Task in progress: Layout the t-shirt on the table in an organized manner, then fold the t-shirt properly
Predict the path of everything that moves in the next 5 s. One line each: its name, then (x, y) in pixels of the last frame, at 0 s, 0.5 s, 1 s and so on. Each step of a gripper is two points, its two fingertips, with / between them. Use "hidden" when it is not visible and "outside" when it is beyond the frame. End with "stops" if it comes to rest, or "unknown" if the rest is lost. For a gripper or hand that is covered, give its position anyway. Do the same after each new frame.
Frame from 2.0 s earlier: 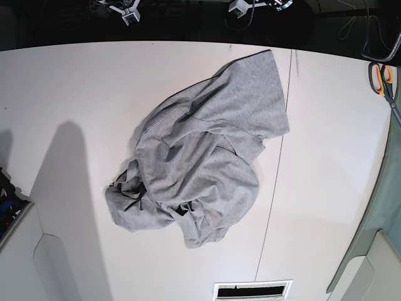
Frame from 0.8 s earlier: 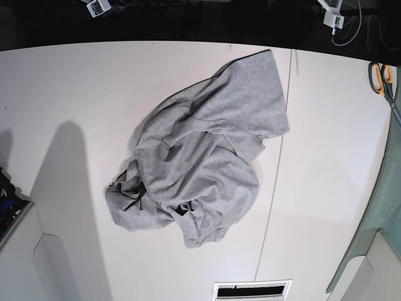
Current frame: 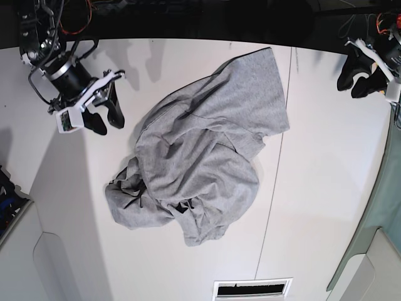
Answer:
grey t-shirt: (202, 154) (202, 154) (202, 154) (202, 154) (202, 154) (201, 155) (198, 147) (172, 113) (167, 113) stops
robot's left gripper: (349, 93)/(334, 86) (321, 126)/(306, 120) (302, 114)/(287, 109) (300, 110)/(285, 106) (288, 117)/(273, 114) (263, 108)/(262, 108) (281, 99)/(280, 98) (281, 87)/(280, 87) (294, 107)/(283, 101) (196, 95)/(182, 72) (162, 106)/(147, 86)
robot's right gripper: (130, 120)/(115, 127) (147, 179)/(134, 180) (132, 180)/(118, 179) (151, 171)/(139, 170) (152, 171)/(143, 170) (147, 173)/(146, 173) (111, 188)/(110, 188) (55, 166)/(54, 166) (52, 140)/(52, 140) (58, 136)/(58, 136) (72, 137)/(62, 135)

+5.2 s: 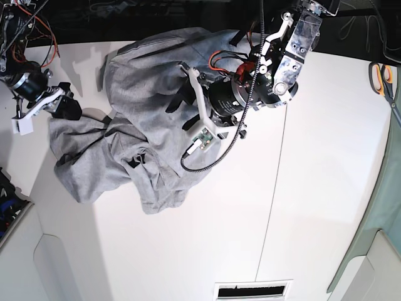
grey t-shirt: (167, 113) (167, 113) (169, 113) (169, 113) (170, 113) (170, 114) (169, 112) (165, 109) (163, 131) (164, 152) (163, 155)
robot's left gripper: (177, 121)/(160, 103) (177, 168)/(159, 151) (126, 161)/(112, 141) (133, 115)/(122, 91) (146, 105)/(129, 82) (139, 95)/(122, 72) (133, 82)/(132, 81) (160, 37)/(160, 36) (216, 94)/(216, 93) (277, 155)/(277, 154) (270, 153)/(270, 152)
robot's right gripper: (79, 126)/(68, 124) (118, 103)/(107, 102) (139, 98)/(128, 98) (83, 146)/(71, 145) (67, 158)/(54, 153) (77, 153)/(64, 148) (70, 150)/(68, 150) (60, 151)/(60, 150) (49, 151)/(49, 151) (37, 154)/(36, 153) (40, 153)/(29, 149)

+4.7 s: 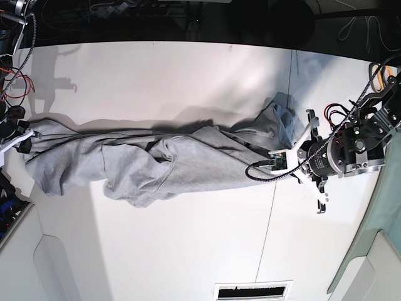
grey t-shirt: (164, 157) (162, 154) (159, 152) (158, 151) (158, 151) (155, 145) (152, 131) (157, 109) (163, 106) stops
robot's left gripper: (281, 162)/(281, 161) (270, 142)/(270, 141) (268, 112)/(267, 111) (266, 108)/(266, 107) (264, 107)/(263, 106) (267, 119)/(267, 118) (295, 136)/(295, 135) (295, 133)/(295, 132) (297, 137)/(295, 119) (291, 146)/(287, 128) (262, 176)/(255, 162)
robot's right gripper: (31, 154)/(31, 154) (27, 176)/(18, 171) (105, 197)/(90, 197) (120, 190)/(107, 188) (134, 189)/(130, 189) (128, 216)/(128, 216) (85, 130)/(84, 130) (107, 62)/(101, 64) (92, 136)/(73, 137) (134, 159)/(117, 158) (151, 152)/(141, 152)

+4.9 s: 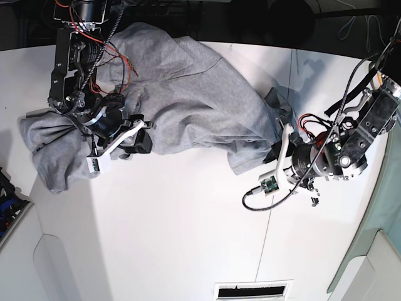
grey t-shirt: (164, 105) (164, 105) (164, 105) (170, 109) (183, 108) (199, 105) (205, 108) (206, 110) (207, 110) (218, 111) (219, 110)
robot's left gripper: (267, 170)/(261, 156) (249, 167)/(241, 153) (253, 172)/(244, 159) (247, 161)/(246, 160) (292, 186)/(291, 185) (301, 189)/(300, 188) (282, 220)/(277, 213) (221, 165)/(213, 150) (213, 147)/(212, 145) (255, 181)/(255, 180) (274, 194)/(273, 193)
robot's right gripper: (152, 153)/(143, 153) (132, 156)/(115, 154) (147, 145)/(137, 144) (145, 145)/(144, 145) (137, 128)/(136, 128) (144, 96)/(128, 100) (135, 144)/(116, 147) (162, 147)/(144, 149) (175, 133)/(174, 134) (151, 141)/(150, 142) (130, 95)/(129, 95)

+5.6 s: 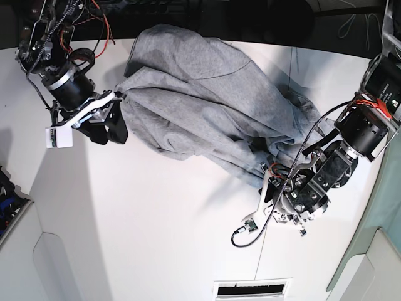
grey t-shirt: (219, 109) (217, 113) (215, 117) (213, 121) (209, 122) (212, 125) (212, 126) (208, 128) (185, 135) (171, 139) (172, 139)
robot's left gripper: (266, 205)/(261, 196) (244, 185)/(238, 173) (237, 166)/(237, 166) (280, 190)/(280, 189) (270, 187)/(268, 184) (279, 210)/(277, 208) (356, 170)/(344, 168) (344, 135)/(343, 135) (319, 165)/(318, 165) (303, 209)/(301, 209) (315, 173)/(306, 170)
robot's right gripper: (127, 143)/(111, 144) (156, 165)/(142, 166) (175, 148)/(174, 148) (115, 163)/(114, 163) (108, 118)/(94, 117) (122, 186)/(106, 185) (171, 187)/(155, 189) (173, 175)/(172, 175) (96, 211)/(95, 211) (54, 214)/(53, 213) (74, 193)/(63, 188)

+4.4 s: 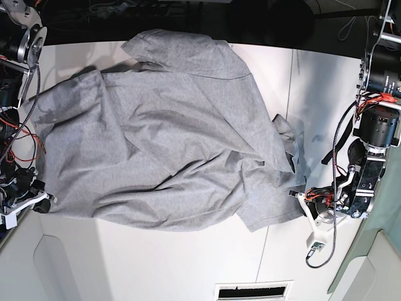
robot's left gripper: (302, 209)/(300, 209) (315, 187)/(306, 184) (296, 150)/(287, 146) (276, 132)/(265, 126) (255, 131)/(255, 131) (293, 118)/(293, 117) (281, 138)/(266, 131) (274, 149)/(264, 147) (274, 148)/(274, 148) (285, 76)/(284, 75) (322, 120)/(313, 112)
robot's right gripper: (49, 214)/(48, 214) (72, 198)/(60, 193) (78, 172)/(67, 167) (81, 169)/(69, 165) (84, 168)/(73, 164) (80, 166)/(68, 163) (85, 164)/(73, 160) (88, 161)/(76, 157) (88, 161)/(76, 157) (88, 162)/(76, 159) (83, 171)/(71, 168)

